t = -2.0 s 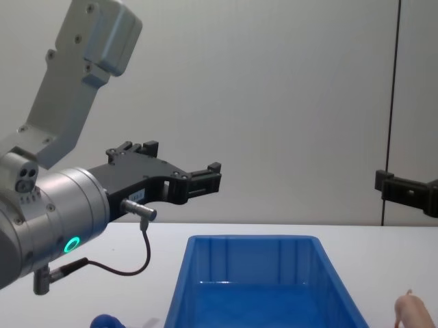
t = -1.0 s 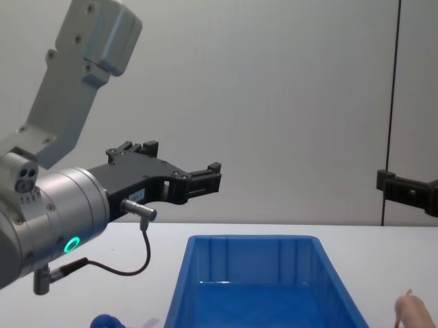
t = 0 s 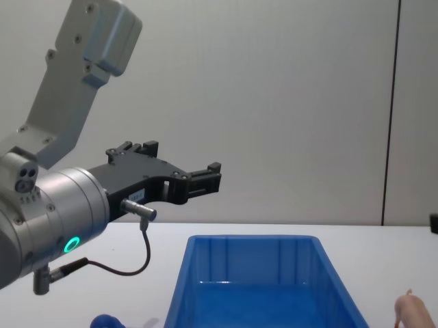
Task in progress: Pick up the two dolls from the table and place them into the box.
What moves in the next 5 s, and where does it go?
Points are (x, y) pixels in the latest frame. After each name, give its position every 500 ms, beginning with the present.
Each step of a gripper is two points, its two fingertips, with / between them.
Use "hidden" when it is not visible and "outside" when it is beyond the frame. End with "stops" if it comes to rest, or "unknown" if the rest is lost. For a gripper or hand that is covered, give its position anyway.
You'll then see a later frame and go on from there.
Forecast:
brown toy lion: hidden hidden hidden hidden hidden (437, 266) (427, 206) (346, 210) (294, 263) (248, 327) (248, 327)
robot's right gripper: (433, 227)/outside outside outside outside outside outside (417, 212)/outside (329, 211)/(351, 200) (275, 235)/(317, 212) (306, 241)/(358, 215) (367, 267)/(418, 240)

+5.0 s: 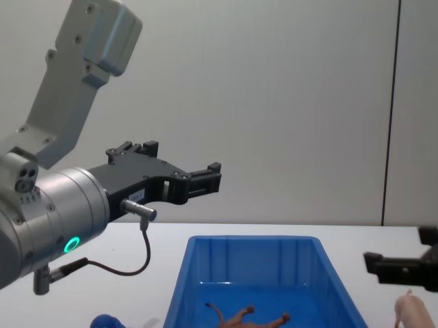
pink toy pig: (415, 318) (415, 318) (415, 318) (409, 314) (403, 287) (375, 229) (317, 233) (302, 324) stops
robot's left gripper: (153, 147)/(211, 168) (153, 147)/(211, 168) (153, 147)/(211, 168) (153, 147)/(211, 168) (153, 147)/(211, 168) (153, 147)/(211, 168) (153, 147)/(211, 168) (153, 147)/(211, 168) (153, 147)/(211, 168) (150, 154)/(208, 175) (111, 186)/(173, 207)
robot's right gripper: (367, 267)/(418, 240) (398, 315)/outside outside outside (403, 310)/(423, 302) (372, 240)/(393, 234) (298, 237)/(324, 228) (262, 251)/(314, 231) (308, 241)/(360, 220) (336, 239)/(386, 218) (344, 239)/(394, 217)

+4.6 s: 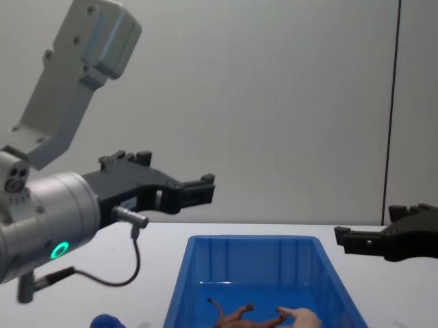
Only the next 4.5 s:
blue doll: (107, 327) (107, 327) (107, 327) (107, 327) hidden (107, 327) (109, 313) (134, 266) (189, 206) (238, 265)
robot's left gripper: (145, 158)/(204, 179) (100, 197)/(163, 218) (74, 236)/(137, 259) (72, 274)/(129, 298) (82, 296)/(134, 321) (92, 318)/outside (97, 317)/(122, 327) (121, 242)/(140, 253) (181, 173)/(204, 188) (213, 149)/(255, 174)
robot's right gripper: (338, 239)/(388, 217) (345, 239)/(395, 217) stops

